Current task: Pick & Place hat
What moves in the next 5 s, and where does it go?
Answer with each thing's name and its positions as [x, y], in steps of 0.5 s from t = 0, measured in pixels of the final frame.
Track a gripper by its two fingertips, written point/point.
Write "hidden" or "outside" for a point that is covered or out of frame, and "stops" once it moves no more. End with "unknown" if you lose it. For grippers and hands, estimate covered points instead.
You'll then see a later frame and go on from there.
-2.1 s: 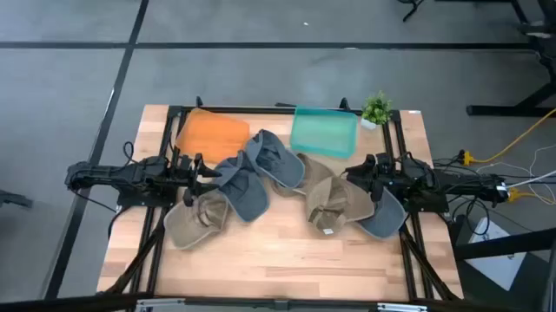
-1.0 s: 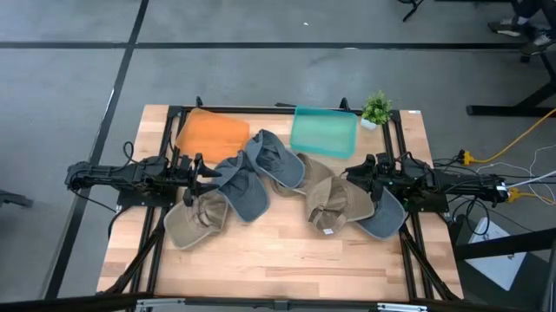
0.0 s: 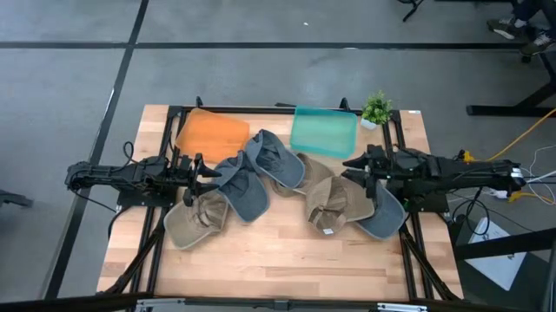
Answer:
tan baseball cap: [337, 204] [337, 204] [337, 204] [337, 204] [333, 197] [326, 187] [320, 177] [303, 147] [288, 144] [281, 177] [280, 198]
tan baseball cap: [302, 176] [302, 176] [302, 176] [302, 176] [301, 175] [300, 174] [298, 172] [294, 171] [295, 175] [295, 179] [292, 220]
blue baseball cap: [275, 159] [275, 159] [275, 159] [275, 159] [274, 157] [273, 155] [272, 153] [266, 146] [267, 143] [274, 146] [277, 174]
robot's right gripper: [339, 175]/[341, 165] [319, 172]/[322, 160] [336, 177]/[340, 165] [348, 189]/[348, 177] [347, 186]/[346, 184] [342, 181]/[342, 180] [329, 151]/[329, 150] [321, 125]/[322, 124] [317, 121]/[318, 120] [304, 172]/[305, 169] [300, 200]/[301, 196]

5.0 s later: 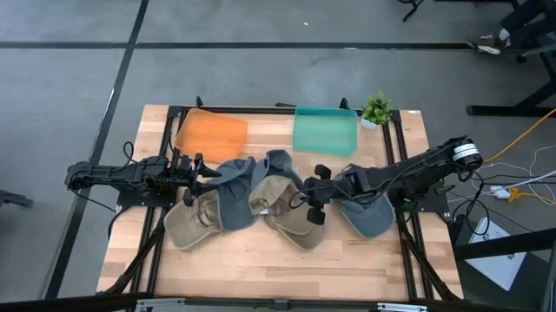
tan baseball cap: [280, 198] [285, 191] [288, 156] [273, 200] [271, 209] [278, 197] [285, 182] [287, 196] [289, 204] stops
tan baseball cap: [292, 220] [302, 209] [301, 210] [289, 231] [290, 243] [299, 232] stops
tan baseball cap: [195, 218] [195, 218] [195, 218] [193, 227] [191, 235] stops
blue baseball cap: [277, 174] [277, 172] [281, 182] [271, 190] [268, 204] [273, 205] [276, 207] stops
blue baseball cap: [235, 193] [235, 193] [235, 193] [228, 206] [224, 220] stops
robot's right gripper: [300, 200]/[301, 196] [303, 173]/[303, 171] [306, 155]/[307, 154] [284, 219]/[286, 212] [291, 207]/[292, 206] [305, 159]/[305, 158] [299, 181]/[300, 180] [295, 217]/[298, 210] [298, 234]/[306, 220] [311, 229]/[322, 221] [324, 228]/[334, 223]

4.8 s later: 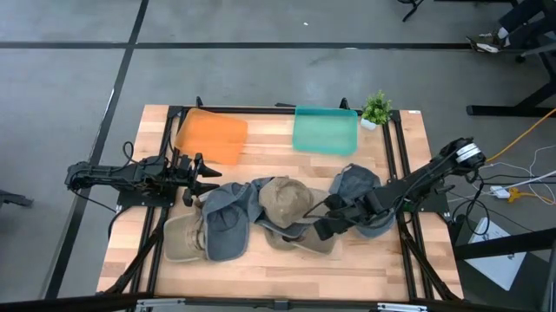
tan baseball cap: [291, 202] [292, 202] [290, 203] [284, 203] [277, 186] [267, 171] [252, 154] [266, 144] [260, 145] [254, 145] [254, 150]
tan baseball cap: [301, 231] [301, 231] [301, 231] [301, 231] [295, 224] [291, 219] stops
blue baseball cap: [276, 208] [276, 208] [276, 208] [275, 208] [272, 201] [271, 195] stops
robot's left gripper: [222, 176]/[220, 186] [222, 176]/[220, 186] [222, 176]/[220, 186] [222, 176]/[220, 186] [222, 176]/[220, 186] [222, 176]/[220, 186] [222, 176]/[220, 186] [221, 168]/[219, 176] [221, 167]/[219, 172] [225, 160]/[224, 165] [237, 147]/[242, 155]
robot's right gripper: [318, 232]/[329, 227] [325, 211]/[335, 207] [320, 210]/[329, 205] [309, 216]/[316, 210] [303, 202]/[304, 202] [290, 186]/[290, 186] [287, 163]/[287, 162] [302, 152]/[303, 151] [302, 149]/[302, 149] [285, 156]/[285, 155] [282, 164]/[282, 163]

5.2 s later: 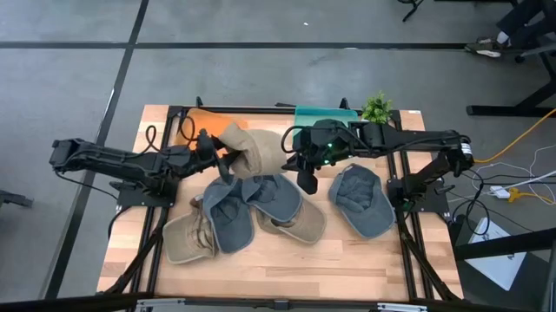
tan baseball cap: [255, 152] [258, 157] [263, 164] [275, 169] [273, 142] [269, 141] [270, 147] [269, 152] [266, 158] [261, 165] [255, 166]
robot's left gripper: [238, 139]/[244, 148] [247, 148]/[248, 148] [242, 158]/[242, 158] [221, 178]/[221, 178] [232, 161]/[232, 161] [244, 172]/[244, 172] [244, 167]/[245, 171] [241, 147]/[245, 156] [249, 149]/[250, 155] [238, 179]/[238, 179] [221, 172]/[221, 172]
robot's right gripper: [283, 168]/[283, 167] [283, 168]/[283, 167] [294, 174]/[294, 173] [310, 175]/[310, 174] [314, 152]/[314, 151] [302, 157]/[303, 156] [302, 157]/[302, 156] [301, 163]/[301, 162] [297, 166]/[297, 165] [301, 169]/[301, 168] [290, 168]/[290, 166]

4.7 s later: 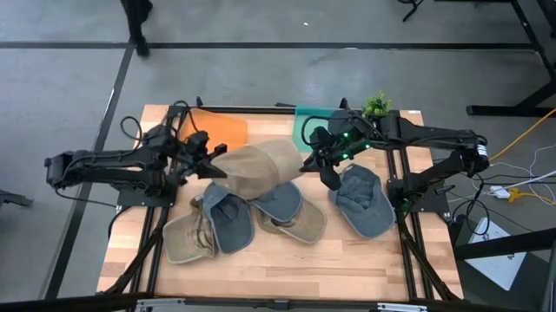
tan baseball cap: [258, 168] [252, 165] [246, 161] [243, 162] [241, 167] [245, 170] [262, 171] [279, 156] stops
robot's left gripper: [226, 176]/[226, 176] [222, 171]/[222, 171] [232, 154]/[232, 154] [237, 149]/[237, 150] [237, 151]/[237, 151] [238, 152]/[237, 152] [241, 150]/[238, 151] [246, 142]/[244, 146] [260, 142]/[263, 147] [267, 142]/[271, 147] [270, 141]/[271, 143]
robot's right gripper: [300, 169]/[300, 168] [287, 170]/[288, 164] [282, 167]/[284, 152] [261, 158]/[263, 140] [248, 163]/[249, 145] [252, 159]/[252, 158] [268, 159]/[268, 159] [298, 136]/[298, 135] [283, 138]/[283, 137] stops

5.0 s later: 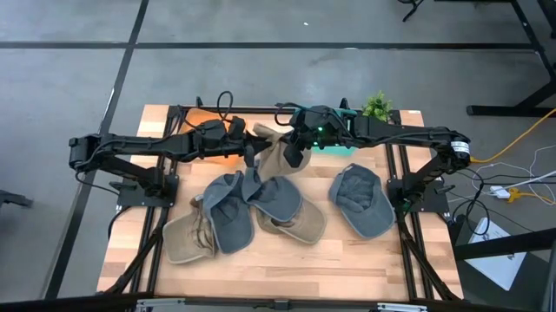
tan baseball cap: [281, 153] [276, 159] [261, 165] [256, 169] [258, 170] [259, 169] [260, 168] [262, 160] [269, 159] [270, 157] [260, 153]
robot's left gripper: [270, 141]/[271, 143] [267, 147]/[267, 147] [254, 150]/[254, 150] [253, 151]/[253, 152] [253, 151]/[253, 151] [254, 154]/[254, 155] [256, 146]/[256, 147] [255, 136]/[255, 137] [267, 147]/[267, 148] [259, 139]/[258, 140] [250, 133]/[250, 135]
robot's right gripper: [280, 137]/[280, 137] [283, 141]/[283, 141] [282, 151]/[283, 147] [291, 162]/[293, 151] [297, 156]/[298, 144] [303, 160]/[304, 149] [297, 172]/[298, 165] [288, 163]/[289, 158] [283, 152]/[283, 139] [287, 153]/[290, 146] [285, 151]/[287, 148]

